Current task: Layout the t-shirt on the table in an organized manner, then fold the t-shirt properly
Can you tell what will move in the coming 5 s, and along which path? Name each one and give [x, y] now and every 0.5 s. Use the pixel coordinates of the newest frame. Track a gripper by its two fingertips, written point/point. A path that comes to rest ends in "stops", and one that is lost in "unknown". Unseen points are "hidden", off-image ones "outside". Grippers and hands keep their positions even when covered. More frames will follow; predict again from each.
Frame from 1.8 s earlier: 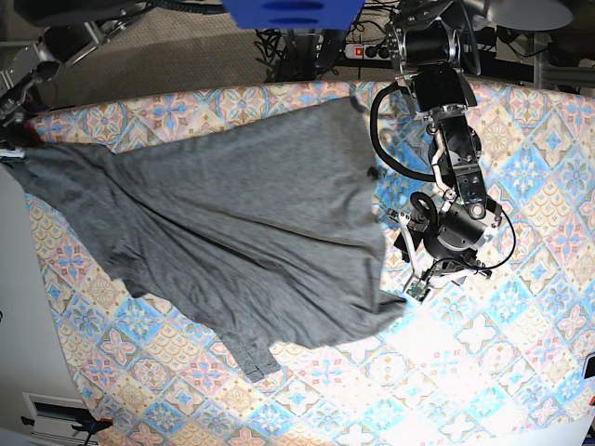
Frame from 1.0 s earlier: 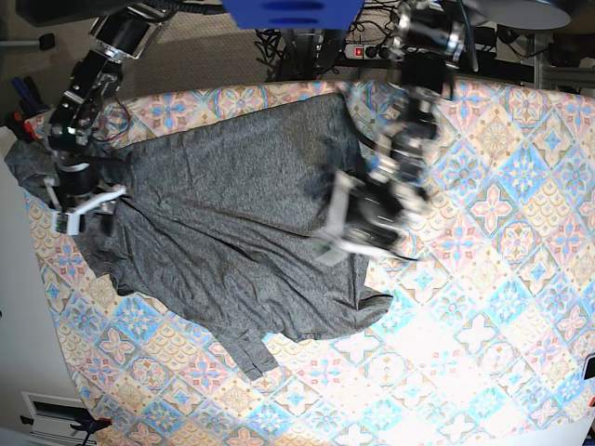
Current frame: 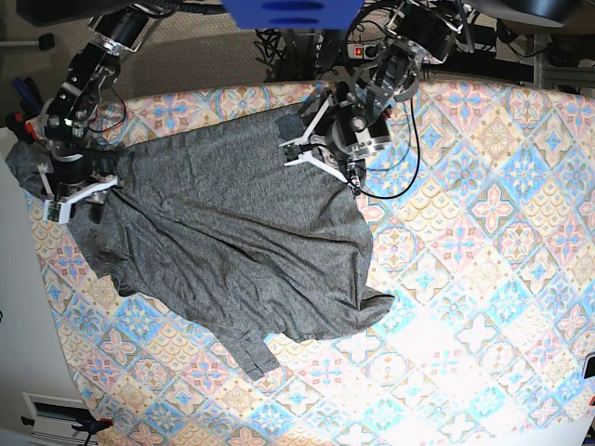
grey long-sleeved t-shirt: [230, 223] [252, 225] [261, 226] [258, 226] [258, 226] [258, 226] [258, 226] [258, 226] [258, 226] [255, 232] [258, 232]
robot's left gripper: [333, 151]/[333, 151] [437, 167]/[437, 167] [471, 169]/[471, 169] [405, 222]/[404, 221] [380, 226]/[379, 225] [390, 227]/[389, 225] [389, 226]/[388, 225] [390, 226]/[388, 225] [391, 226]/[389, 225] [383, 227]/[381, 225] [382, 227]/[381, 225]
robot's right gripper: [103, 209]/[81, 204] [101, 209]/[79, 203] [101, 211]/[80, 206] [62, 199]/[44, 187] [101, 177]/[85, 167] [87, 178]/[71, 168] [71, 174]/[55, 165] [77, 175]/[62, 166] [82, 178]/[81, 178] [5, 227]/[4, 227] [63, 227]/[62, 226]

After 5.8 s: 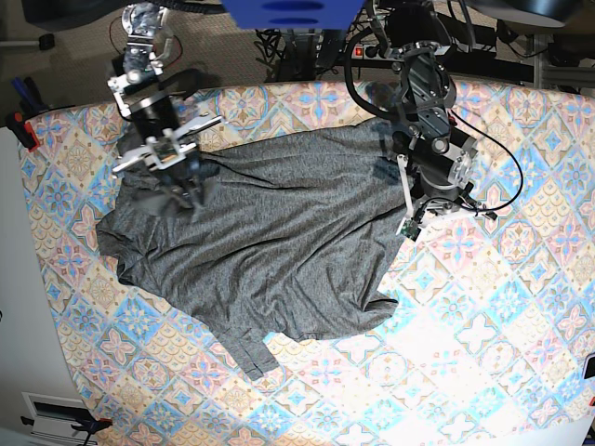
grey long-sleeved t-shirt: [264, 230] [270, 232] [274, 234] [275, 235] [275, 235] [275, 235] [275, 235] [275, 235] [275, 235] [265, 228] [253, 220]
robot's left gripper: [431, 217]/[429, 216] [433, 205]/[432, 204] [430, 204]/[428, 203] [429, 203]/[427, 203] [411, 208]/[410, 207] [404, 210]/[402, 209] [404, 211]/[402, 210] [403, 199]/[401, 198] [410, 183]/[409, 182] [416, 162]/[414, 161] [419, 161]/[418, 159]
robot's right gripper: [191, 203]/[190, 204] [273, 214]/[272, 215] [326, 206]/[322, 212] [313, 207]/[288, 238] [150, 237]/[115, 238] [162, 234]/[135, 228] [187, 204]/[168, 194] [188, 199]/[167, 191] [188, 219]/[162, 216] [141, 193]/[140, 193] [97, 161]/[97, 160]

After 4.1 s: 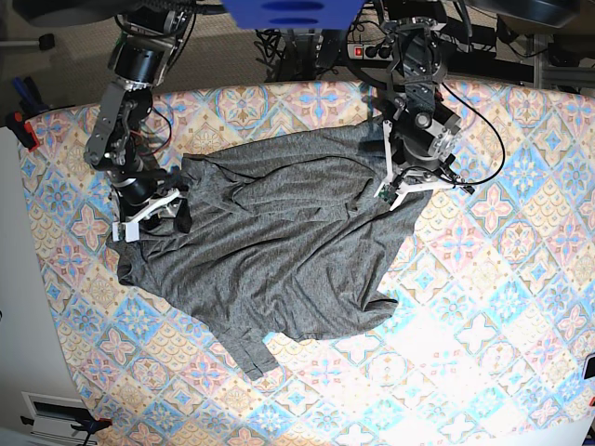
grey long-sleeved t-shirt: [275, 235] [263, 227] [251, 218] [244, 213] [244, 213] [244, 213] [258, 211] [287, 205] [299, 201] [302, 200] [313, 193]
robot's left gripper: [410, 183]/[408, 182] [415, 161]/[414, 160] [419, 161]/[418, 160] [418, 206]/[417, 204] [399, 270]/[397, 268] [341, 247]/[340, 245] [398, 211]/[396, 209] [434, 195]/[433, 193] [444, 187]/[442, 186] [450, 181]/[448, 180] [470, 162]/[469, 161]
robot's right gripper: [188, 219]/[163, 216] [137, 185]/[136, 184] [98, 164]/[97, 163] [104, 187]/[84, 180] [88, 191]/[66, 183] [113, 230]/[89, 227] [113, 243]/[90, 239] [155, 250]/[131, 251] [193, 291]/[170, 294] [212, 314]/[192, 314] [221, 291]/[201, 292]

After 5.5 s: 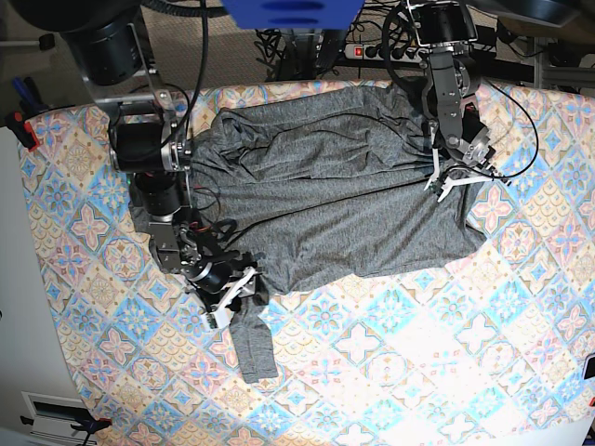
grey long-sleeved t-shirt: [314, 193] [314, 194] [313, 195] [311, 199] [310, 198] stops
robot's left gripper: [456, 164]/[454, 163] [454, 165]/[452, 163] [446, 163]/[444, 162] [435, 173]/[433, 172] [423, 197]/[422, 196] [423, 196]/[421, 195] [422, 196]/[420, 195] [419, 207]/[417, 206] [426, 228]/[424, 226] [429, 242]/[427, 240] [445, 244]/[443, 243]
robot's right gripper: [259, 289]/[239, 292] [255, 287]/[254, 287] [194, 358]/[193, 358] [124, 415]/[122, 415] [220, 370]/[218, 370] [311, 270]/[310, 271] [349, 206]/[345, 212] [354, 219]/[330, 253] [255, 268]/[220, 288] [185, 283]/[152, 291] [192, 242]/[163, 251]

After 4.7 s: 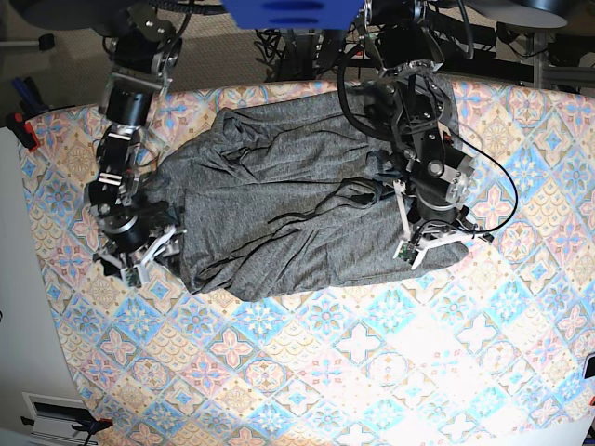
grey long-sleeved t-shirt: [303, 197] [308, 197] [307, 200] [265, 218] stops
robot's left gripper: [432, 242]/[429, 241] [445, 244]/[443, 243] [446, 229]/[444, 228] [446, 225]/[444, 224] [444, 222]/[442, 221] [427, 212]/[425, 211] [425, 189]/[424, 187] [371, 145]/[369, 144] [399, 136]/[396, 136] [431, 113]/[429, 112] [394, 115]/[382, 113]
robot's right gripper: [174, 267]/[141, 274] [196, 243]/[167, 253] [185, 275]/[181, 275] [113, 283]/[110, 282] [132, 268]/[103, 261] [80, 268]/[45, 257] [96, 231]/[66, 217] [116, 215]/[86, 202] [128, 216]/[98, 205] [130, 207]/[99, 196] [130, 206]/[99, 196]

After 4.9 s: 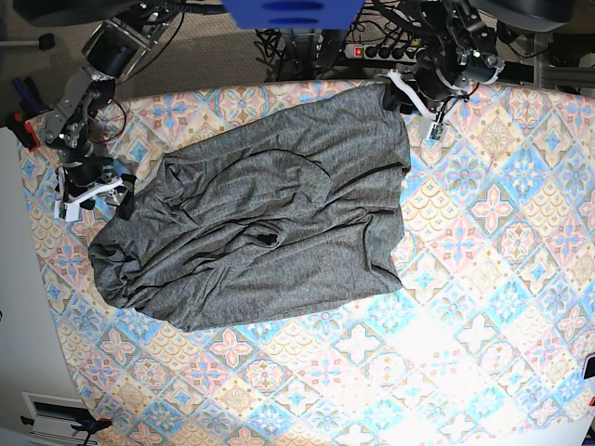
grey long-sleeved t-shirt: [265, 218] [264, 219] [263, 220] [263, 220] [263, 220] [263, 220] [263, 220] [260, 219] [251, 216] [246, 218] [229, 214]
robot's left gripper: [395, 116]/[383, 113] [386, 121]/[375, 118] [353, 133]/[352, 133] [356, 131]/[355, 131] [358, 128]/[357, 127] [358, 128]/[357, 128] [361, 128]/[360, 128] [364, 129]/[363, 128] [410, 129]/[409, 129] [429, 129]/[428, 128] [432, 138]/[431, 138]
robot's right gripper: [131, 207]/[100, 197] [129, 207]/[98, 197] [136, 206]/[104, 200] [127, 217]/[104, 203] [129, 218]/[109, 202] [143, 214]/[127, 205] [164, 215]/[150, 212] [150, 194]/[147, 193] [121, 186]/[119, 185] [113, 180]/[111, 179] [87, 168]/[85, 167]

